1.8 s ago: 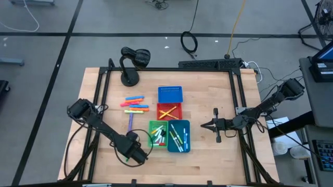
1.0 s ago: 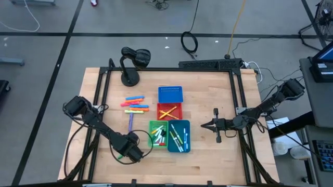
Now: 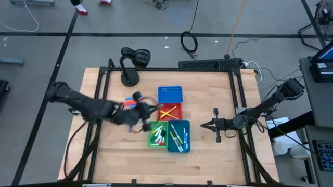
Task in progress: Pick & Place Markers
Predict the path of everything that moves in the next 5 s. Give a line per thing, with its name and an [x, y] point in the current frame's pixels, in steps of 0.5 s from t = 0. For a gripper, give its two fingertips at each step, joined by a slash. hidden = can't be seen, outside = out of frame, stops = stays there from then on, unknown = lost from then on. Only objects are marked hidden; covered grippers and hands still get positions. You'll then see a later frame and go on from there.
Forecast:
green marker: [153, 109] [160, 109] [166, 109] stops
purple highlighter: [131, 122] [131, 122] [131, 122] [131, 122] [131, 122] [129, 122] [129, 123] [129, 123] [130, 123] [142, 114] [158, 96]
robot's left gripper: [157, 107]/[157, 107] [168, 106]/[168, 107] [167, 108]/[167, 110] [161, 107]/[162, 113] [131, 118]/[136, 121] [125, 119]/[130, 121] [127, 122]/[132, 124] [127, 124]/[130, 126] [130, 123]/[131, 124] [144, 114]/[145, 116] [159, 91]/[159, 92]

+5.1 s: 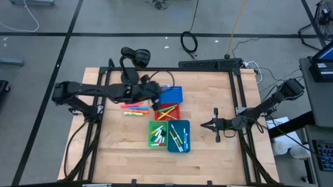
purple highlighter: [162, 92] [170, 95] stops
robot's left gripper: [161, 89]/[162, 91] [169, 93]/[169, 94] [171, 90]/[172, 94] [165, 90]/[167, 97] [144, 100]/[146, 107] [135, 109]/[137, 115] [131, 112]/[133, 118] [133, 113]/[135, 119] [134, 113]/[136, 119] [133, 114]/[136, 120] [132, 116]/[134, 121]

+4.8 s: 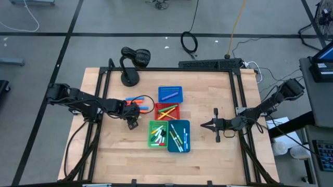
pale yellow highlighter: hidden hidden [132, 118] [146, 112] [159, 101] [168, 95] [171, 97] stops
robot's left gripper: [132, 115]/[134, 120] [132, 118]/[134, 122] [135, 119]/[136, 120] [148, 112]/[149, 114] [162, 97]/[162, 98] [171, 95]/[171, 96] [173, 93]/[173, 95] [170, 90]/[171, 96] [147, 99]/[149, 103] [139, 110]/[141, 115] [136, 112]/[136, 116]

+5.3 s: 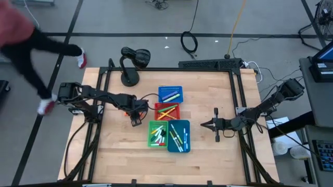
orange highlighter: [135, 113] [134, 114] [134, 114] [134, 114] [134, 114] [136, 109] [147, 100] [163, 91] [167, 96] [171, 100] [171, 101]
robot's left gripper: [137, 113]/[138, 116] [137, 114]/[137, 116] [137, 114]/[138, 116] [137, 114]/[138, 116] [138, 114]/[138, 115] [137, 112]/[138, 113] [153, 99]/[154, 100] [169, 88]/[169, 90] [169, 93]/[170, 95] [166, 90]/[168, 95] [141, 101]/[143, 106]

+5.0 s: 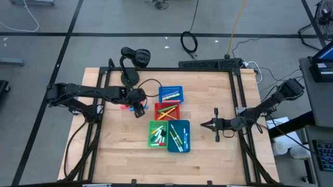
blue highlighter: [139, 109] [139, 109] [139, 109] [139, 108] [140, 108] [140, 108] [140, 108] [141, 108] [141, 107] [143, 105] [146, 100]
robot's left gripper: [141, 101]/[143, 106] [134, 107]/[137, 111] [137, 109]/[138, 112] [135, 111]/[135, 113] [137, 112]/[138, 113] [137, 112]/[138, 113] [138, 112]/[138, 113] [139, 112]/[139, 113] [139, 112]/[139, 113] [141, 106]/[142, 108] [144, 101]/[145, 103]

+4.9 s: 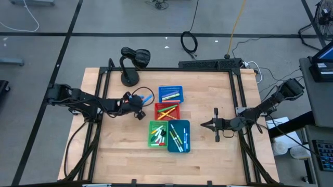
blue highlighter: [145, 101] [152, 95] [159, 93] [165, 96] [171, 99] stops
robot's left gripper: [143, 102]/[144, 104] [149, 96]/[150, 97] [158, 93]/[159, 95] [169, 93]/[169, 95] [161, 92]/[163, 97] [133, 107]/[136, 112] [133, 109]/[135, 113] [133, 108]/[135, 111] [132, 103]/[134, 107] [132, 105]/[134, 108] [132, 109]/[134, 111]

